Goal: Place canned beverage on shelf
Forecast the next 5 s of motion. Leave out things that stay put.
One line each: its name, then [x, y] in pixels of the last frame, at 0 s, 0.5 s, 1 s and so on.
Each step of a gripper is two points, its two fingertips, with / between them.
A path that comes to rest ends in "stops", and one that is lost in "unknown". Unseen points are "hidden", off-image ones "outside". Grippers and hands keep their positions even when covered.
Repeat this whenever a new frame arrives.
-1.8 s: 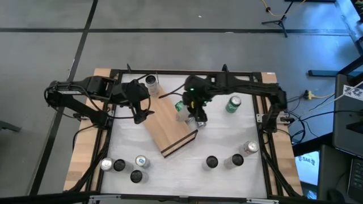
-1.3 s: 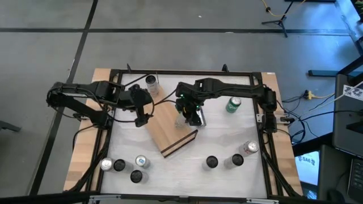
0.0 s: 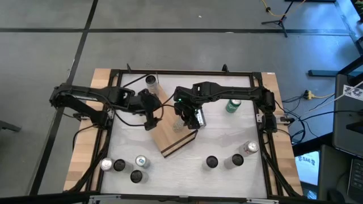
clear bottle with black cap and yellow label: [180, 122] [180, 122] [180, 122] [188, 126] stops
silver and blue slim can: [200, 117] [200, 117] [200, 117] [203, 116] [209, 105] hidden [215, 95] [217, 93] [216, 94] [215, 95] [214, 97]
robot's left gripper: [158, 104]/[162, 119] [161, 110]/[164, 125] [158, 113]/[160, 129] [158, 114]/[160, 129] [157, 114]/[160, 129] [157, 114]/[160, 129] [158, 114]/[161, 129] stops
robot's right gripper: [184, 125]/[182, 115] [184, 125]/[182, 115] [185, 126]/[182, 114] [186, 126]/[183, 114] [194, 123]/[191, 109] [203, 123]/[202, 110] [203, 128]/[203, 116] [206, 132]/[206, 120] [206, 137]/[204, 125] [204, 138]/[203, 126] [199, 137]/[199, 125]

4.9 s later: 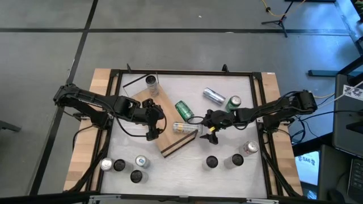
silver and blue slim can: [214, 96] [211, 100] [208, 104] [205, 108] [202, 113] [201, 114] [201, 114] [200, 114] [200, 114] [200, 114] hidden
robot's left gripper: [161, 114]/[163, 129] [161, 114]/[163, 129] [161, 114]/[163, 129] [161, 114]/[163, 129] [161, 114]/[164, 129] [166, 114]/[168, 130] [165, 109]/[169, 124] [167, 111]/[172, 125] [169, 114]/[173, 128] [171, 114]/[175, 128] [172, 115]/[176, 129]
robot's right gripper: [199, 137]/[199, 125] [200, 138]/[199, 126] [198, 137]/[198, 125] [198, 136]/[198, 126] [198, 136]/[198, 127] [199, 133]/[199, 124] [199, 130]/[199, 120] [197, 130]/[197, 121] [196, 132]/[196, 122] [195, 132]/[195, 122] [192, 131]/[192, 122]

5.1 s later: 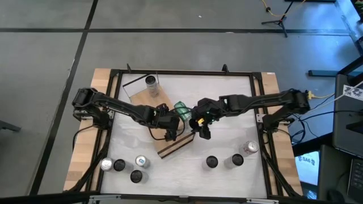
robot's left gripper: [172, 115]/[177, 129] [173, 116]/[177, 129] [173, 114]/[177, 128] [173, 113]/[177, 127] [173, 113]/[177, 127] [170, 111]/[174, 125] [164, 108]/[168, 123] stops
robot's right gripper: [191, 132]/[191, 122] [188, 132]/[187, 122] [186, 132]/[186, 122] [186, 132]/[186, 122] [185, 134]/[185, 120] [186, 132]/[184, 118] [189, 133]/[182, 119] [191, 136]/[182, 122] [188, 138]/[179, 125] stops

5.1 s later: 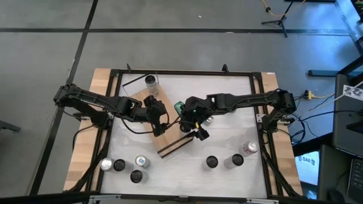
clear bottle with black cap and yellow label: [183, 127] [183, 127] [184, 127] [183, 126] [181, 122] [179, 116] [179, 117] [180, 120] [180, 125] [181, 128] [181, 129]
robot's right gripper: [187, 137]/[180, 124] [185, 136]/[178, 123] [186, 136]/[181, 122] [185, 133]/[181, 123] [179, 127]/[178, 116] [175, 117]/[176, 107] [178, 120]/[179, 110] [177, 121]/[179, 112] [177, 126]/[179, 116] [178, 130]/[181, 121] [179, 132]/[183, 123]

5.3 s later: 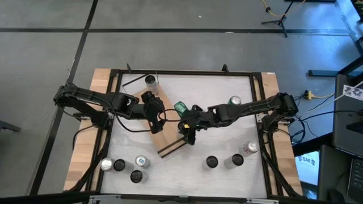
robot's left gripper: [163, 104]/[168, 119] [163, 104]/[168, 119] [163, 104]/[168, 120] [163, 104]/[167, 120] [164, 115]/[167, 131] [160, 129]/[165, 142] [145, 154]/[157, 155] [130, 175]/[147, 172] [130, 184]/[148, 183] [128, 180]/[146, 179] [130, 175]/[146, 175]

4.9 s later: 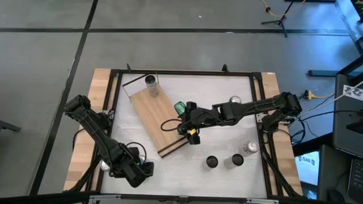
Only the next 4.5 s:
clear bottle with black cap and pink label: hidden hidden hidden hidden hidden hidden [147, 169] [154, 157] stops
robot's left gripper: [130, 176]/[146, 175] [131, 176]/[147, 177] [131, 176]/[148, 177] [133, 176]/[146, 177] [135, 176]/[145, 178] [135, 178]/[144, 183] [135, 159]/[143, 166] [149, 143]/[155, 151] [145, 149]/[151, 155] [147, 146]/[153, 153]

